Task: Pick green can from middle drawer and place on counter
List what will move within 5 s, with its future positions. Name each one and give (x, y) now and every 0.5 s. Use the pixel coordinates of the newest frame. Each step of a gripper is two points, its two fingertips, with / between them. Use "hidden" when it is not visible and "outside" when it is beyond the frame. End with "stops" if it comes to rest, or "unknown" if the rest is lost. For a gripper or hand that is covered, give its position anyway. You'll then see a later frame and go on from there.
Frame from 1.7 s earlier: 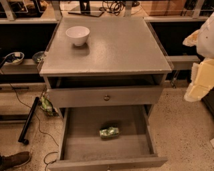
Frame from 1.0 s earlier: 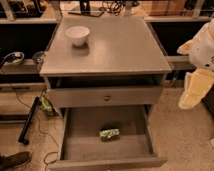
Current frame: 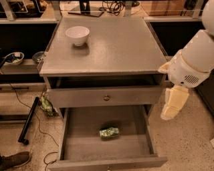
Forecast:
robot gripper: (163, 118)/(158, 70) (161, 119)/(157, 72) (152, 124)/(148, 78) (146, 126)/(144, 82) (143, 129)/(142, 86) (141, 131)/(143, 90) (140, 134)/(143, 94) (137, 137)/(139, 97) (134, 138)/(136, 100) (132, 139)/(133, 102) (129, 140)/(130, 104)

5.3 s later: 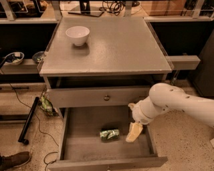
robot gripper: (128, 141)/(128, 105) (124, 141)/(126, 107) (121, 141)/(123, 109) (118, 144)/(121, 113) (117, 144)/(120, 114) (112, 143)/(116, 114) (110, 144)/(114, 116) (108, 146)/(112, 118) (105, 148)/(109, 120) (104, 147)/(108, 121) (104, 145)/(106, 124)

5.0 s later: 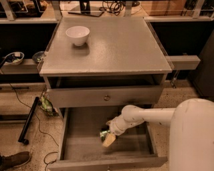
green can: (109, 135) (110, 136) (110, 136) (110, 138) (112, 139) (112, 139) (115, 147) (115, 143) stops
robot gripper: (104, 145)/(106, 124) (103, 142)/(105, 128) (103, 141)/(104, 129) (103, 142)/(103, 132) (104, 141)/(104, 133) (104, 133)/(103, 131) (105, 133)/(103, 131) (104, 133)/(103, 130) (103, 135)/(103, 128) (103, 142)/(106, 120) (103, 145)/(109, 115)

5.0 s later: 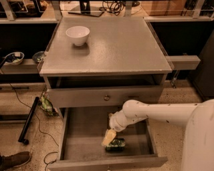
robot gripper: (103, 145)/(109, 115) (108, 147)/(113, 117) (112, 149)/(117, 119) (115, 151)/(120, 121) (114, 153)/(120, 124) (114, 155)/(119, 127) (113, 155)/(118, 127) (110, 154)/(115, 126) (109, 154)/(113, 125) (109, 149)/(110, 131) (108, 146)/(109, 134)

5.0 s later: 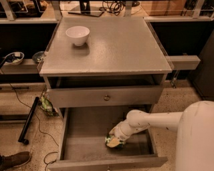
green can: (115, 142) (115, 142) (115, 143) (116, 140) (116, 136) (119, 130) (121, 126) (123, 123) (130, 116) (132, 96) (133, 89)
robot gripper: (108, 146)/(109, 134) (108, 147)/(109, 135) (108, 147)/(109, 135) (108, 143)/(109, 131) (108, 139)/(110, 127) (110, 133)/(112, 120) (111, 129)/(114, 116) (113, 126)/(117, 112) (119, 119)/(122, 105) (120, 99)/(125, 85) (121, 93)/(126, 78)

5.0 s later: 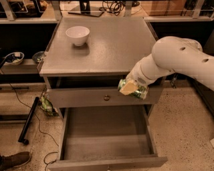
green can: (133, 89) (142, 89) (155, 82) (153, 75) (155, 68) (159, 61) (163, 55) (149, 52) (137, 53) (130, 55) (128, 55)
robot gripper: (121, 93)/(126, 78) (129, 93)/(134, 78) (141, 85)/(147, 70) (140, 77)/(145, 64) (142, 70)/(147, 57) (146, 64)/(151, 50) (149, 57)/(155, 43) (138, 53)/(143, 41) (127, 54)/(131, 43) (120, 57)/(124, 46) (119, 57)/(122, 46)

